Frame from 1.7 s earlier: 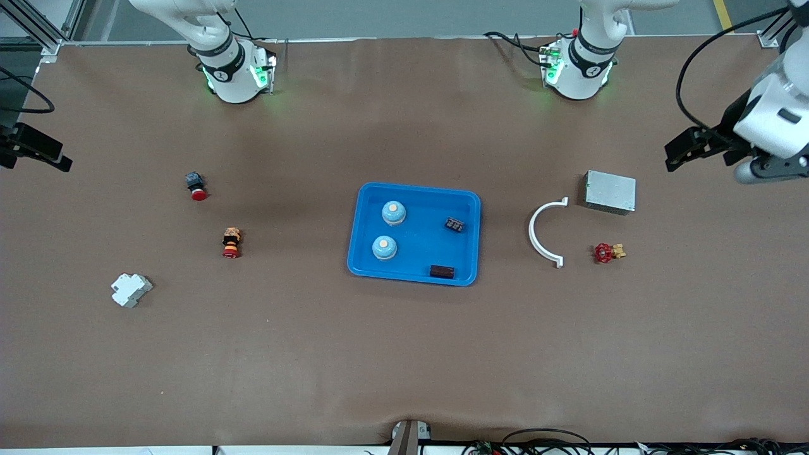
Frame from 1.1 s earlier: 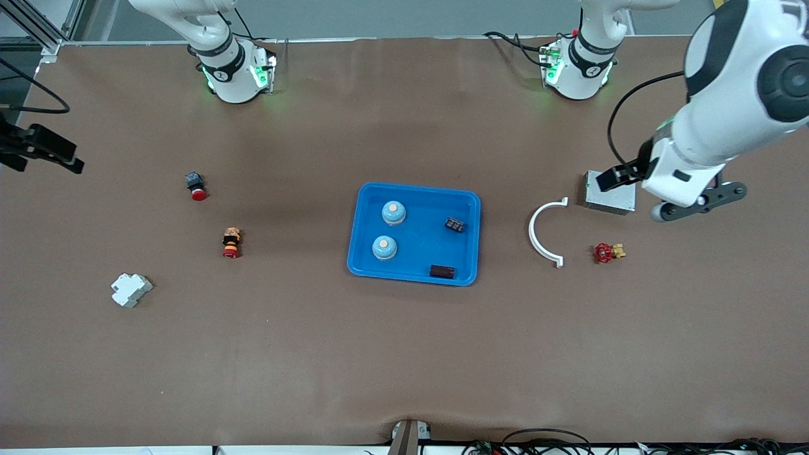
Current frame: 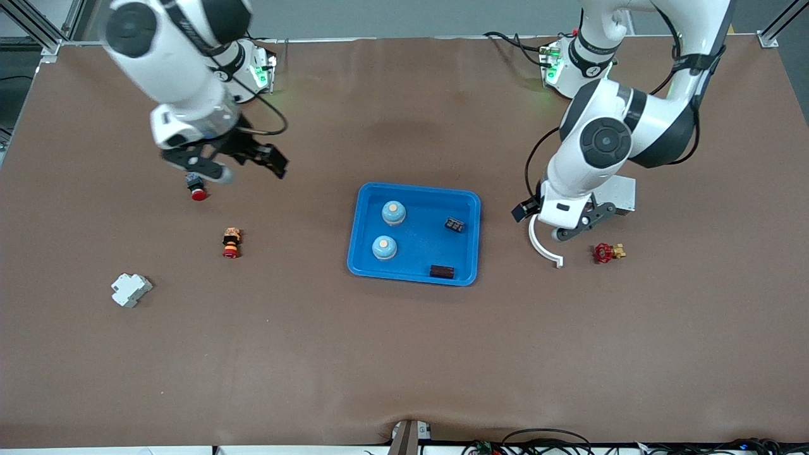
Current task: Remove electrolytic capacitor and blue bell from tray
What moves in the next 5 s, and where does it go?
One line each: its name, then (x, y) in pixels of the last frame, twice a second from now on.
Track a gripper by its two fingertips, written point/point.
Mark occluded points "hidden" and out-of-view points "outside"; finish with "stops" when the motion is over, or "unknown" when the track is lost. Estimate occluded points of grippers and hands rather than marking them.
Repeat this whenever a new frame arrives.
blue bell: (384, 248) (384, 248) (384, 248) (384, 248) (384, 248) (384, 248) (384, 248) (384, 248) (368, 252) (334, 255) (276, 253)
small black electrolytic capacitor: (454, 225) (454, 225) (454, 225) (454, 226) (453, 229) (463, 236) (524, 244) (558, 242) (567, 239) stops
robot's left gripper: (521, 217)/(554, 199) (482, 226)/(508, 204) (464, 231)/(481, 204) (454, 232)/(467, 204) (448, 233)/(457, 212) (456, 241)/(460, 231) (524, 245)/(529, 234) (557, 239)/(560, 228) (567, 240)/(571, 230) (563, 246)/(572, 226) (561, 252)/(574, 222)
robot's right gripper: (249, 162)/(284, 175) (315, 185)/(346, 201) (336, 222)/(365, 239) (354, 238)/(380, 256) (364, 233)/(390, 251) (368, 236)/(394, 254) (370, 238)/(395, 256) (376, 242)/(393, 254) (370, 242)/(388, 254) (318, 250)/(340, 260) (234, 251)/(259, 256)

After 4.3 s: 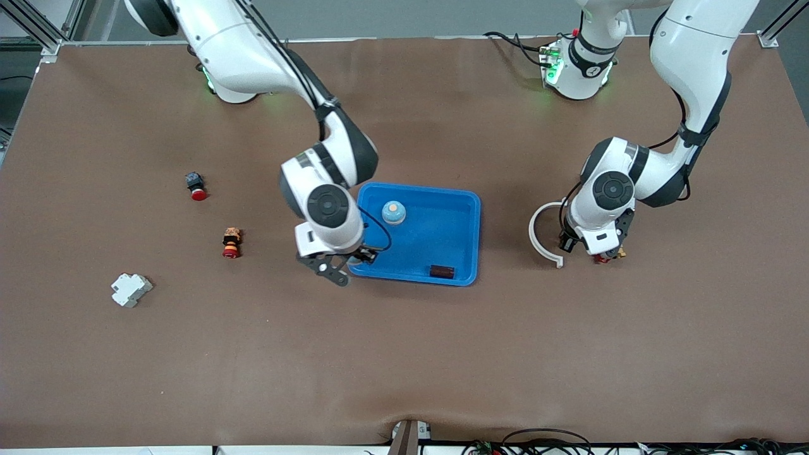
blue bell: (355, 255) (297, 254) (239, 252) (189, 250) (179, 245) (173, 238) (175, 238) (179, 240) (183, 241) stops
robot's left gripper: (564, 242)/(570, 229) (564, 252)/(577, 222) (538, 257)/(547, 225) (497, 275)/(497, 241) (462, 275)/(461, 250) (448, 273)/(447, 250) (444, 273)/(444, 251) (444, 274)/(444, 252) (446, 277)/(446, 254) (443, 275)/(444, 253) (440, 271)/(441, 250)
robot's right gripper: (343, 246)/(363, 257) (262, 252)/(286, 259) (200, 250)/(224, 253) (178, 248)/(203, 249) (164, 246)/(186, 245) (162, 237)/(183, 236) (161, 239)/(183, 238) (167, 240)/(189, 240) (171, 242)/(192, 242) (173, 241)/(194, 242) (169, 241)/(200, 241)

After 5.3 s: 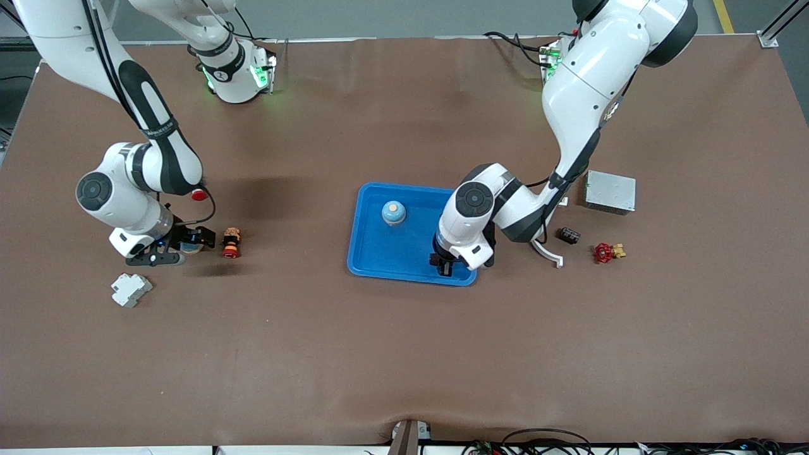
blue bell: (393, 212) (393, 212) (393, 212) (393, 212) (393, 212) (393, 212) (393, 212) (393, 212) (390, 214) (337, 231) (285, 249)
dark brown electrolytic capacitor: (441, 262) (454, 259) (487, 261) (528, 271) (576, 280) (613, 285) (633, 287) (647, 286) (655, 280) (662, 270) (670, 260)
robot's left gripper: (440, 268)/(440, 256) (455, 267)/(455, 254) (489, 267)/(490, 254) (529, 277)/(531, 264) (579, 284)/(583, 271) (615, 288)/(621, 276) (630, 291)/(638, 280) (647, 293)/(656, 283) (653, 283)/(662, 273) (656, 274)/(666, 264) (661, 269)/(670, 259)
robot's right gripper: (179, 247)/(211, 244) (170, 241)/(206, 243) (260, 216)/(294, 227) (321, 202)/(352, 216) (356, 193)/(384, 209) (374, 198)/(400, 215) (379, 203)/(404, 220) (383, 207)/(401, 219) (384, 208)/(400, 220) (368, 221)/(386, 232) (302, 241)/(323, 251)

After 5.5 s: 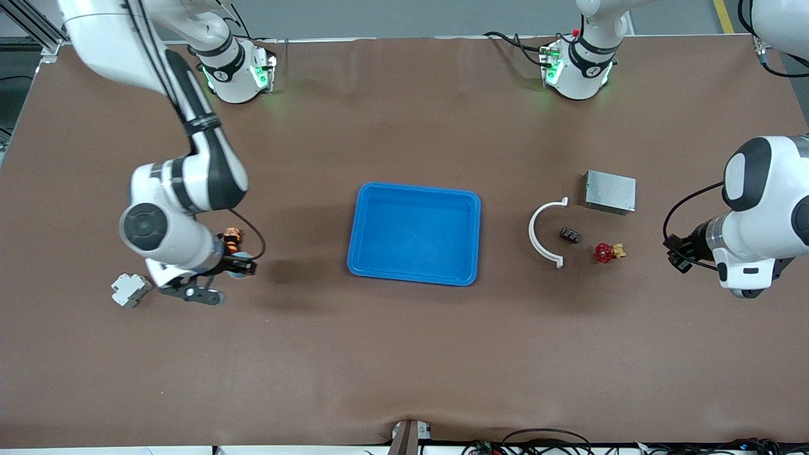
blue bell: (238, 265) (210, 271) (182, 276) (171, 281) (175, 283) (176, 286) stops
dark brown electrolytic capacitor: (676, 252) (670, 247) (663, 242) (652, 242) (651, 259) (647, 273) stops
robot's left gripper: (673, 255)/(683, 244) (667, 251)/(677, 240) (668, 244)/(679, 233) (647, 241)/(658, 231) (651, 260)/(661, 251) (642, 279)/(651, 271) (644, 293)/(666, 275) (658, 293)/(690, 270) (679, 274)/(719, 253) (693, 272)/(732, 249) (680, 254)/(724, 234)
robot's right gripper: (226, 265)/(249, 271) (174, 274)/(198, 275) (148, 280)/(172, 280) (156, 283)/(178, 283) (160, 285)/(182, 285) (161, 288)/(183, 288) (160, 290)/(182, 290) (160, 291)/(181, 292) (161, 292)/(182, 293) (159, 293)/(183, 293) (153, 292)/(186, 293)

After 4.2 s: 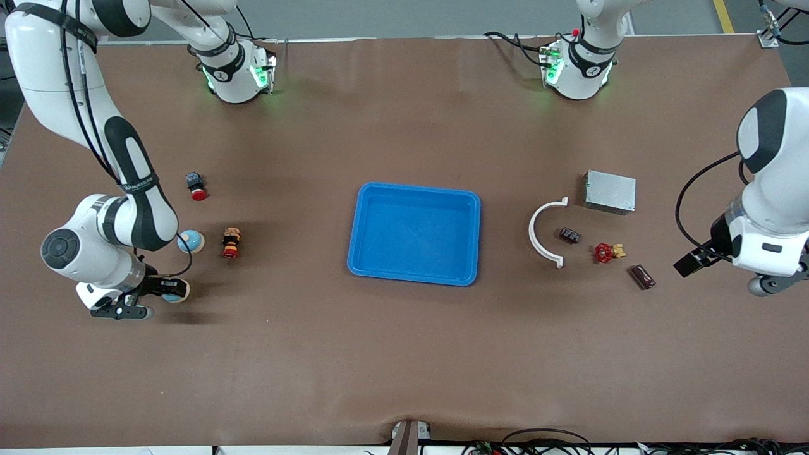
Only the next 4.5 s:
robot's left gripper: (683, 272)/(722, 251) (692, 267)/(731, 244) (676, 237)/(725, 220) (694, 205)/(746, 193) (705, 176)/(760, 166) (703, 171)/(759, 161) (701, 168)/(756, 159) stops
robot's right gripper: (161, 293)/(182, 293) (153, 292)/(186, 293) (153, 294)/(186, 295) (134, 283)/(170, 283) (117, 250)/(156, 250) (79, 213)/(125, 212) (47, 184)/(98, 183) (38, 174)/(89, 175) (20, 151)/(74, 153) (20, 148)/(73, 150)

